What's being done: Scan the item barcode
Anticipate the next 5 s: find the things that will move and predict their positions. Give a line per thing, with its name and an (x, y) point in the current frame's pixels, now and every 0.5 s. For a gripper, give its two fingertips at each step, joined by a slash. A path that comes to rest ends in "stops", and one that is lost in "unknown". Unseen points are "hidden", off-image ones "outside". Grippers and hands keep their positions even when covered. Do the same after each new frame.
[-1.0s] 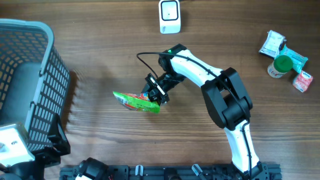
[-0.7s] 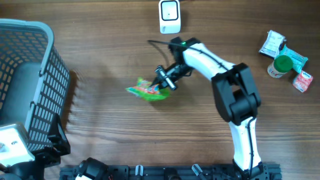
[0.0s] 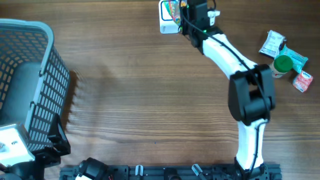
green colorful candy bag: (175, 10) (250, 28) (297, 90) (302, 103) stops
robot's left gripper: (13, 126)/(56, 117) (13, 126)/(56, 117) (13, 126)/(56, 117) (13, 126)/(56, 117) (13, 126)/(56, 117) (13, 126)/(56, 117) (13, 126)/(56, 117) (13, 126)/(56, 117) (40, 123)/(75, 116) (77, 98)/(103, 93) (79, 98)/(104, 93)
robot's right gripper: (183, 12)/(183, 12) (242, 17)/(242, 18) (311, 93)/(310, 97) outside (278, 88)/(317, 92) (224, 103)/(256, 88) (221, 97)/(248, 89) stops

